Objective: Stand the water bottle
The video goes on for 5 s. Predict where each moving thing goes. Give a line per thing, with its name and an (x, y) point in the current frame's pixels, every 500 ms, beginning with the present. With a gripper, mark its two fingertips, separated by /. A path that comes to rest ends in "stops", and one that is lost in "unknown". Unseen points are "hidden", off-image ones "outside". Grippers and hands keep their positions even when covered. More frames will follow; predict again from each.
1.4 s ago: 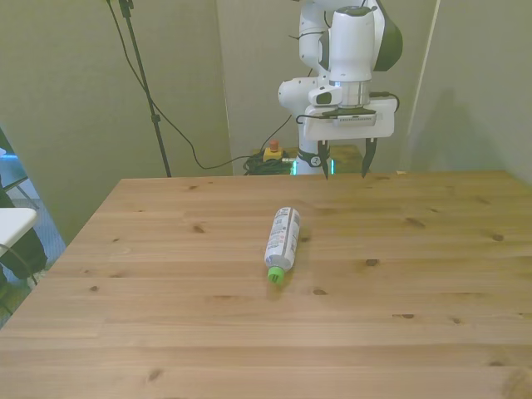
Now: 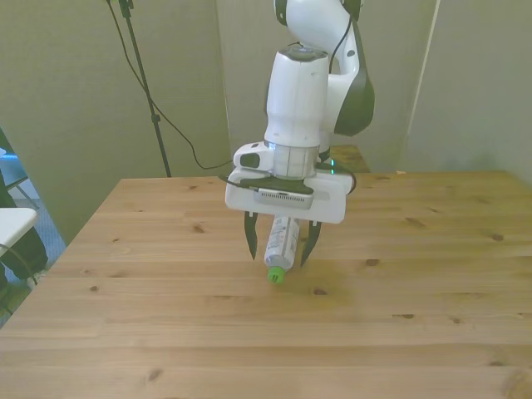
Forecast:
water bottle with green cap: (283, 242) (283, 242) (282, 242) (281, 240) (278, 228) (275, 216) (274, 227) (263, 277) (267, 306) stops
gripper: (257, 255)/(300, 262) (258, 275)/(298, 283) (256, 274)/(296, 283) (264, 272)/(287, 278) (274, 272)/(285, 276) (274, 221)/(286, 226) (258, 195)/(269, 200) (250, 233)/(263, 239) (256, 267)/(269, 275) (252, 268)/(270, 279) (254, 255)/(285, 275)

